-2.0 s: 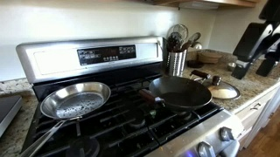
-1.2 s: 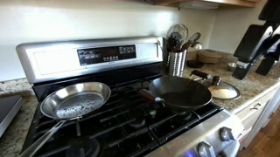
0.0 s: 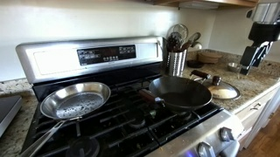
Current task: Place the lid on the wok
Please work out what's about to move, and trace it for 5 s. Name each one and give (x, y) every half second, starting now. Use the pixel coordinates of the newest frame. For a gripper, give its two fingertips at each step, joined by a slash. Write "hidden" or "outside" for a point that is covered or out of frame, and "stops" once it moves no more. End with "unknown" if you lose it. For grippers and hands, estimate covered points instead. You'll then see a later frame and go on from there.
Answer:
gripper: (254, 66)/(243, 74) (252, 67)/(242, 74) (255, 61)/(246, 67) (245, 64)/(237, 70) (232, 71)/(224, 77) (224, 74)/(217, 79) (217, 76)/(210, 80) (222, 77)/(215, 81) (220, 78)/(213, 82) (219, 79)/(213, 83) (219, 81)/(215, 83)

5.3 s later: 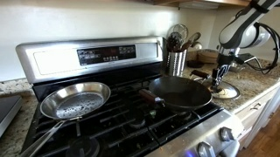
steel lid with wooden knob: (219, 89) (219, 83) (224, 67) (226, 54) (212, 54) (198, 62) (187, 75) (181, 87) (178, 90) stops
gripper: (219, 81)/(215, 83) (220, 75)/(216, 77) (227, 59)/(223, 61) (232, 45)/(228, 47) (216, 44)/(212, 46) (199, 51)/(196, 53) (189, 64)/(187, 67) (182, 76)/(179, 79) (181, 79)/(178, 82) stops

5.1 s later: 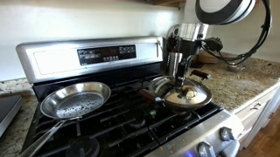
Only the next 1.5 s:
gripper: (182, 80)/(180, 83) (185, 78)/(182, 84) (193, 73)/(189, 81) (201, 56)/(195, 63)

